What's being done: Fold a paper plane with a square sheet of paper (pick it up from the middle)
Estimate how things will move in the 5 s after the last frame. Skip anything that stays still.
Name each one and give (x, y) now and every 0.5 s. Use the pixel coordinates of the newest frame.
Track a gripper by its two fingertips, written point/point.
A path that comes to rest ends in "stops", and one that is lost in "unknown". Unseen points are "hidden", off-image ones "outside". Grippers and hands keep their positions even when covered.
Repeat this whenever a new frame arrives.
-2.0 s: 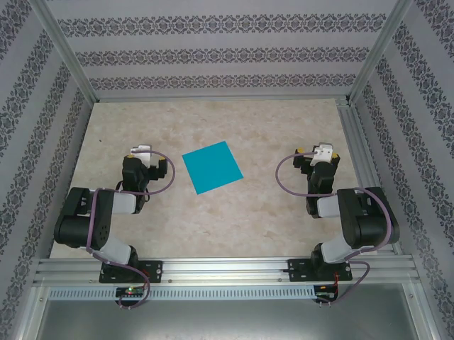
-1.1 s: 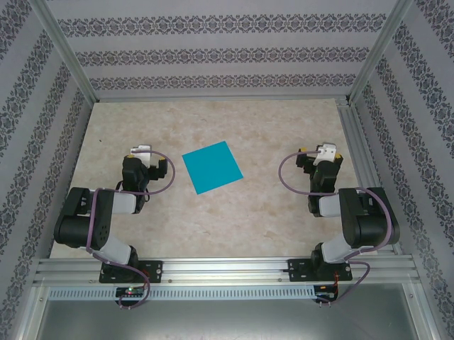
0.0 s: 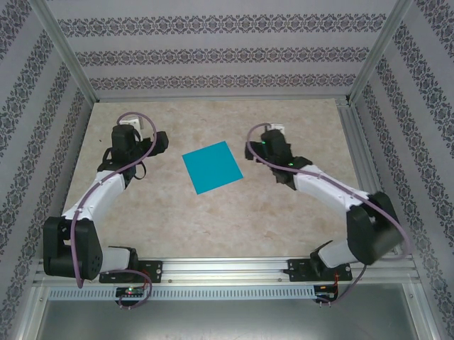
teal paper sheet: (212, 167) (212, 167) (212, 167) (238, 186) (238, 187) (238, 187) (238, 186) (230, 179) (227, 173) (229, 177) (231, 177)
robot's left gripper: (140, 142)/(163, 136) (135, 145)/(159, 138) (135, 146)/(159, 139) (137, 147)/(160, 141) (137, 148)/(161, 141) (137, 148)/(161, 141) (137, 148)/(161, 141) (144, 152)/(165, 145) (173, 159)/(188, 154) (210, 168)/(216, 166) (221, 169)/(222, 169)
robot's right gripper: (251, 146)/(275, 148) (204, 166)/(226, 160) (206, 177)/(227, 170) (231, 195)/(255, 191) (230, 185)/(253, 181) (226, 189)/(247, 182) (227, 189)/(246, 183) (228, 185)/(238, 183) (224, 166)/(230, 168) (228, 173)/(234, 176) (229, 174)/(235, 177)

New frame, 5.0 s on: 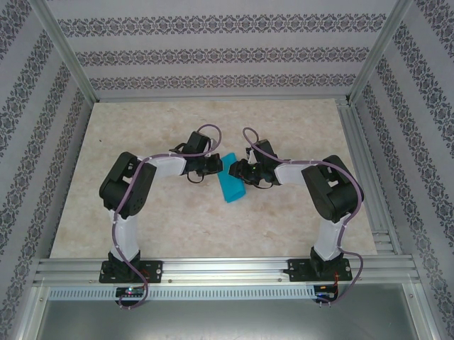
robot's right gripper: (229, 174)/(235, 177) (232, 175)/(244, 180) (231, 179)/(244, 182) (235, 181)/(244, 183) (238, 181)/(245, 183) stops

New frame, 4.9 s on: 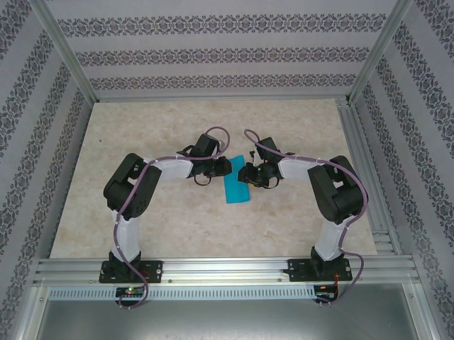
robot's right gripper: (239, 181)/(245, 183) (239, 181)/(245, 183) (238, 179)/(246, 182) (242, 176)/(247, 177) (237, 182)/(240, 183) (242, 183)/(245, 184) (246, 192)/(247, 192) (247, 198)/(248, 198) (239, 172)/(240, 172) (242, 171)/(243, 172) (240, 164)/(241, 164)

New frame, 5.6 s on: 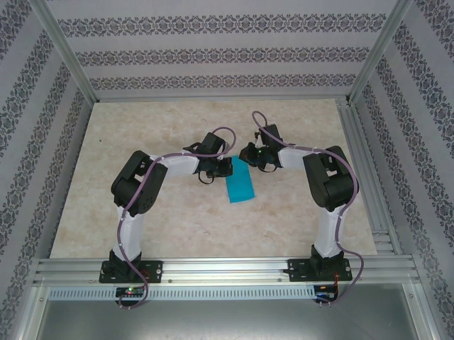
teal paper sheet: (239, 179) (239, 179) (239, 179) (239, 179) (235, 182) (232, 184) stops
robot's right gripper: (240, 158)/(241, 159) (241, 157)/(242, 158) (242, 156)/(243, 157) (244, 174)/(245, 174) (245, 180)/(246, 181) (236, 185)/(236, 186) (238, 190)/(239, 190) (242, 206)/(243, 206) (232, 185)/(234, 185) (240, 195)/(242, 196) (243, 192)/(245, 193)

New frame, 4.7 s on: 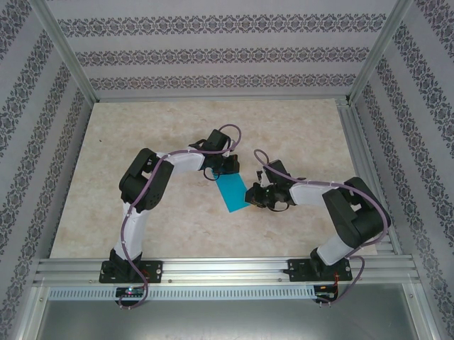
robot's left gripper: (237, 171)/(237, 171) (237, 171)/(237, 171) (236, 171)/(237, 171) (225, 162)/(226, 162) (201, 153)/(210, 151) (173, 166)/(189, 160) (164, 170)/(184, 161) (163, 170)/(184, 160) (163, 170)/(184, 160) (165, 170)/(185, 160) (168, 170)/(188, 160)
robot's right gripper: (244, 201)/(246, 202) (237, 183)/(239, 184) (238, 188)/(240, 188) (239, 190)/(241, 190) (230, 183)/(240, 184) (218, 182)/(238, 176) (217, 184)/(235, 177) (222, 182)/(236, 177) (227, 181)/(233, 179) (229, 181)/(236, 178) (231, 177)/(231, 176)

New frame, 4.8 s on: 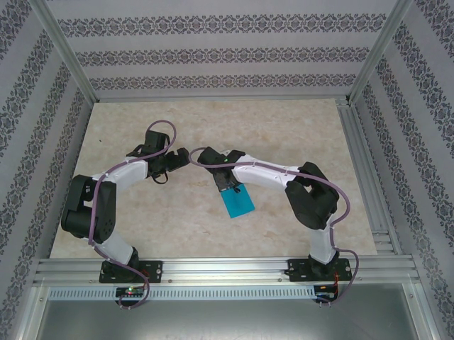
teal paper sheet: (233, 192) (233, 183) (231, 176) (226, 173) (222, 176) (217, 179) stops
robot's left gripper: (166, 169)/(186, 160) (176, 170)/(195, 162) (189, 171)/(205, 165) (191, 169)/(206, 163) (196, 168)/(206, 165) (207, 176)/(211, 174) stops
robot's right gripper: (231, 181)/(232, 181) (235, 166)/(236, 166) (228, 161)/(228, 161) (231, 156)/(232, 156) (228, 163)/(229, 163) (224, 168)/(229, 170) (222, 178)/(230, 180) (222, 183)/(228, 184) (224, 184)/(225, 184) stops

